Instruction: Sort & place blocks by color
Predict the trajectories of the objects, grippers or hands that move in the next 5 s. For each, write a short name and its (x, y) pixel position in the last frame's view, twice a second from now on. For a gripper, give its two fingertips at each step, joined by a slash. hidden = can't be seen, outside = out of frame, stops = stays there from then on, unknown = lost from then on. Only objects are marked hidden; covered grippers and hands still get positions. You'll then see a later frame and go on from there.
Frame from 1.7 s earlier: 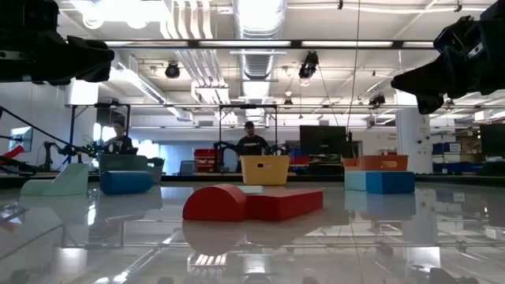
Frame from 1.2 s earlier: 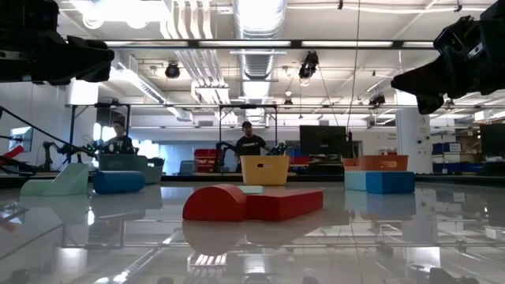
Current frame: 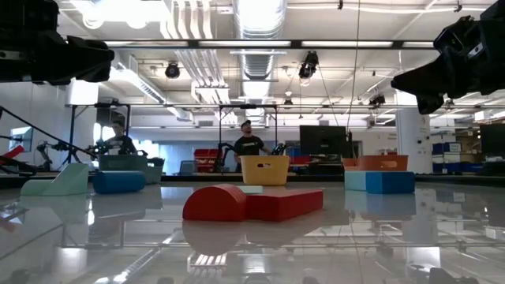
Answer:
blue cylinder block: (119, 182) (129, 182) (123, 182) (127, 182) (125, 182) (124, 182) (127, 182) (123, 182) (121, 182) (138, 164) (224, 108)
robot's left gripper: (110, 65)/(110, 65) (115, 32)/(115, 32) outside outside (160, 1)/(160, 1) (143, 76)/(143, 76) (125, 137)/(125, 137) (117, 160)/(133, 163) (117, 184)/(127, 191) (141, 166)/(147, 169) (231, 107)/(236, 105)
robot's right gripper: (398, 92)/(396, 94) (397, 89)/(395, 91) (396, 87)/(394, 89) (392, 30)/(391, 33) (398, 8)/(398, 10) (399, 8)/(399, 10) (401, 4)/(401, 6) (402, 2)/(402, 4) (399, 7)/(399, 8) stops

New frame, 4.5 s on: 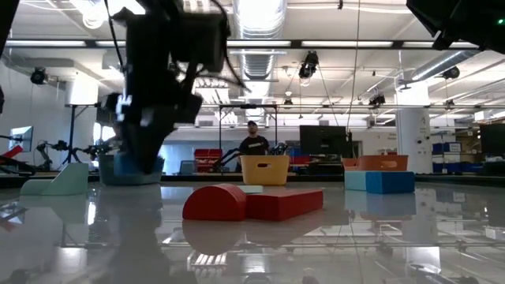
blue cylinder block: (138, 164) (224, 108) (262, 106) hidden hidden hidden hidden hidden hidden hidden hidden
robot's left gripper: (141, 166)/(147, 169) (231, 107)/(236, 105) (265, 102)/(270, 102) (262, 155)/(269, 155) (260, 149)/(272, 148) (263, 70)/(273, 64) (238, 17)/(243, 5) (225, 21)/(230, 10) (222, 30)/(227, 20) stops
robot's right gripper: (398, 9)/(398, 11) (398, 10)/(398, 11) (397, 11)/(397, 13) (398, 11)/(398, 12) (398, 11)/(398, 12) (396, 15)/(395, 17) (391, 16)/(390, 19) (358, 35)/(358, 37) (360, 88)/(361, 90) (366, 118)/(369, 119) (351, 133)/(365, 135)

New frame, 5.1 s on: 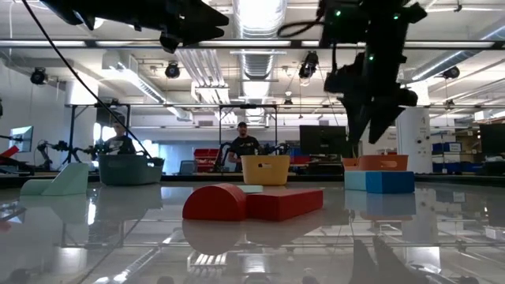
mint green rectangular block: (361, 180) (361, 180) (362, 179) (361, 179) (345, 157) (315, 94) (296, 40) (288, 29) (292, 24) stops
robot's left gripper: (222, 33)/(227, 23) (221, 37)/(226, 28) (221, 37)/(226, 28) (221, 37)/(226, 27) (221, 37)/(226, 27) (222, 36)/(226, 24) (241, 18)/outside (272, 50)/(277, 30) (285, 42)/(292, 24) (284, 37)/(291, 21) (287, 32)/(291, 23)
robot's right gripper: (357, 141)/(373, 140) (360, 172)/(376, 165) (362, 174)/(377, 167) (353, 183)/(365, 179) (347, 170)/(355, 169) (294, 76)/(299, 81) (290, 26)/(291, 36) (280, 18)/(280, 28) (281, 13)/(281, 24) (282, 11)/(280, 22) (282, 9)/(280, 20)

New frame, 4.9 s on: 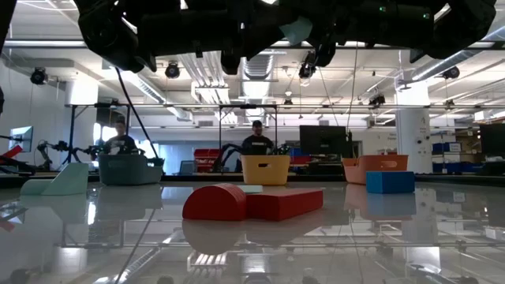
mint green rectangular block: (291, 24) (293, 36) (271, 62) (181, 100) (147, 126) (120, 147) hidden hidden hidden hidden hidden
robot's left gripper: (286, 33)/(291, 22) (287, 46)/(291, 38) (265, 70)/(271, 63) (175, 102)/(184, 99) (129, 129)/(137, 131) (118, 149)/(129, 154) (136, 125)/(148, 127) (196, 54)/(207, 44) (212, 37)/(221, 27) (204, 51)/(210, 46) (205, 45)/(209, 41)
robot's right gripper: (282, 9)/(280, 20) (282, 13)/(280, 33) (293, 5)/(291, 28) (310, 12)/(310, 33) (311, 35)/(314, 49) (312, 36)/(315, 51) (314, 36)/(315, 53) outside/(344, 19) (398, 52)/(404, 77) (441, 96)/(444, 100) (437, 139)/(421, 134)

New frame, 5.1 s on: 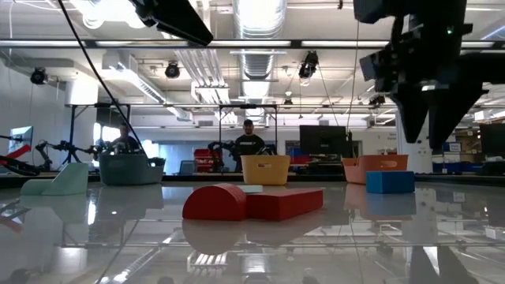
blue rectangular block: (390, 182) (390, 182) (390, 182) (389, 182) (333, 148) (277, 131) (264, 145) hidden hidden hidden hidden
robot's left gripper: (207, 43)/(210, 40) (207, 43)/(210, 41) (207, 43)/(210, 41) (207, 43)/(210, 41) (209, 41)/(212, 38) (208, 25)/(215, 22) (206, 25)/(214, 21) (203, 33)/(212, 27) (120, 105)/(136, 99) (78, 139)/(96, 145) (55, 122)/(80, 125)
robot's right gripper: (434, 146)/(412, 140) (406, 153)/(385, 147) (387, 159)/(368, 155) (391, 185)/(375, 180) (346, 152)/(338, 150) (268, 118)/(273, 120) (263, 146)/(270, 146) (265, 136)/(274, 136) (279, 94)/(285, 95) (297, 51)/(299, 55) (332, 39)/(331, 44)

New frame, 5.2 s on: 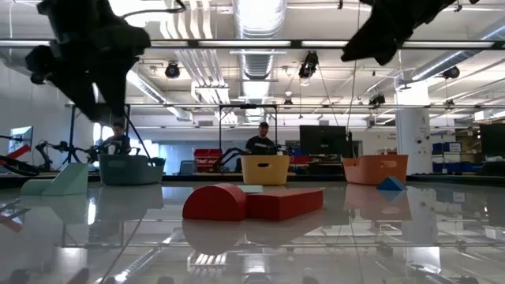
red flat rectangular block: (282, 204) (282, 204) (282, 204) (282, 204) (282, 204) (282, 204) (282, 204) (308, 173) (340, 134) (356, 89) (359, 82)
robot's left gripper: (98, 118)/(120, 114) (126, 113)/(145, 108) (133, 111)/(151, 105) (196, 91)/(209, 74) (198, 91)/(210, 75) (198, 90)/(210, 75) (200, 90)/(211, 77) (203, 87)/(212, 75) (210, 71)/(219, 57) (211, 68)/(219, 53) (220, 57)/(228, 46)
robot's right gripper: (347, 50)/(346, 57) (410, 58)/(404, 68) (497, 90)/(486, 94) outside (447, 77)/(430, 80) (370, 143)/(329, 132) (321, 193)/(282, 181) (309, 208)/(293, 204) (359, 137)/(344, 137) (367, 89)/(361, 88) (369, 99)/(373, 97)

